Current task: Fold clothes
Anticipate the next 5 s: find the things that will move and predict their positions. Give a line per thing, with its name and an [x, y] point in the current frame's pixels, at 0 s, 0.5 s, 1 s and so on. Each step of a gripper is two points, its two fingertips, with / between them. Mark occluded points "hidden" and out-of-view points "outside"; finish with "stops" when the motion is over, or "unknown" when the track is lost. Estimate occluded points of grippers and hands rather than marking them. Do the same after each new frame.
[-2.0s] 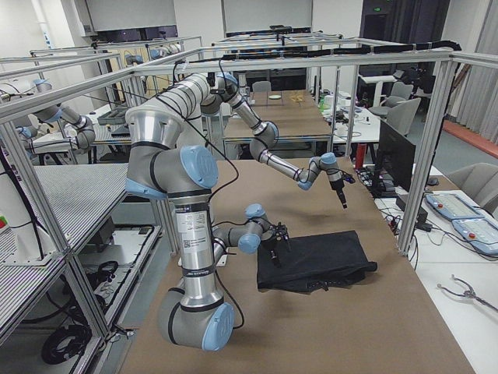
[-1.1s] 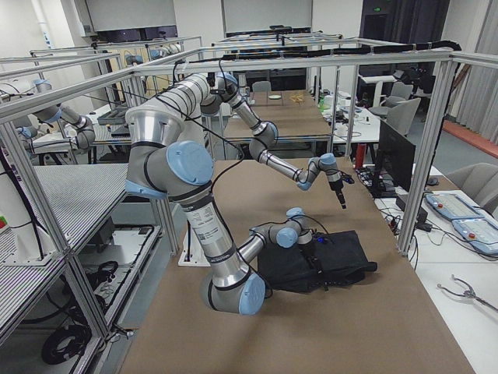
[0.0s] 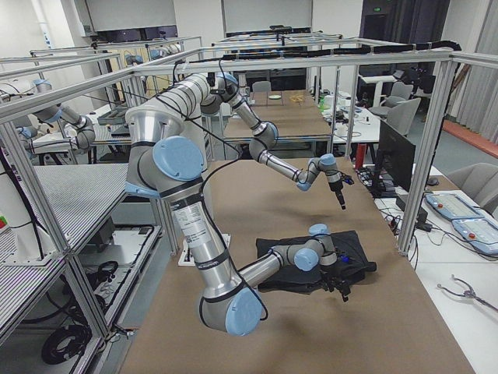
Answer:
left gripper: [345, 302]/[347, 298] [336, 291]/[340, 289] [328, 281]/[332, 279] [319, 272]/[324, 271] [315, 269]/[321, 269] [315, 270]/[321, 269] [314, 271]/[320, 270] [301, 274]/[307, 274] [281, 279]/[287, 279] [267, 282]/[273, 281] [256, 284]/[261, 283]
right gripper: [342, 210]/[345, 208] [340, 210]/[342, 208] [322, 216]/[326, 213] [276, 231]/[283, 229] [261, 236]/[268, 234] [259, 236]/[265, 234] [258, 236]/[263, 234] [256, 232]/[259, 230] [253, 227]/[255, 225] stops

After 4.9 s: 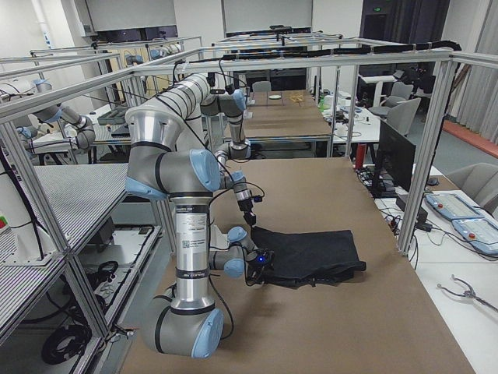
black garment: [305, 257] [305, 257] [304, 257] [300, 255] [299, 254] [301, 253] [305, 252] [316, 252] stops
metal reacher grabber tool: [470, 295] [470, 295] [470, 295] [470, 295] [471, 295] [473, 296] [475, 298] [480, 302] stops
left gripper: [258, 284]/[263, 283] [252, 283]/[256, 282] [248, 280]/[251, 279] [244, 275]/[247, 274] [248, 267]/[251, 266] [261, 254]/[264, 253] [277, 244]/[279, 243] [313, 258]/[316, 256] [311, 252]/[316, 250] [303, 246]/[311, 245] [295, 251]/[304, 249]
right gripper: [251, 228]/[254, 226] [251, 228]/[254, 226] [251, 226]/[253, 225] [249, 223]/[251, 221] [256, 217]/[258, 215] [273, 208]/[276, 206] [292, 200]/[294, 199] [325, 213]/[327, 211] [332, 212]/[338, 213] [335, 210]/[344, 214] [334, 210]/[343, 214]

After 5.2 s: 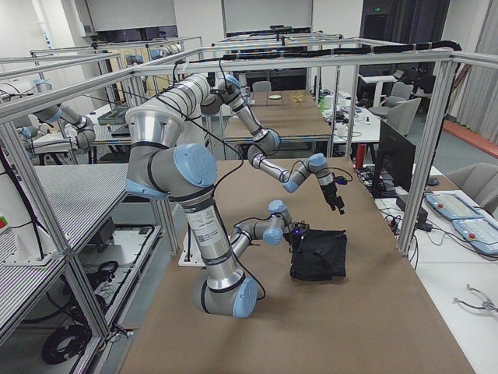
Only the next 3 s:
black garment: [318, 255] [320, 255] [321, 255] [321, 255] [321, 255] [326, 258] [330, 260]
metal reacher grabber tool: [482, 302] [486, 307] [490, 310] [487, 297] [484, 284] [450, 291] [426, 297]
left gripper: [292, 252]/[300, 251] [336, 267]/[343, 265] [378, 285]/[383, 282] [394, 327]/[399, 324] [411, 370]/[415, 366] outside outside
right gripper: [334, 210]/[342, 214] [333, 211]/[341, 214] [331, 210]/[339, 212] [331, 193]/[336, 193] [331, 176]/[334, 174] [317, 149]/[319, 148] [307, 131]/[309, 129]

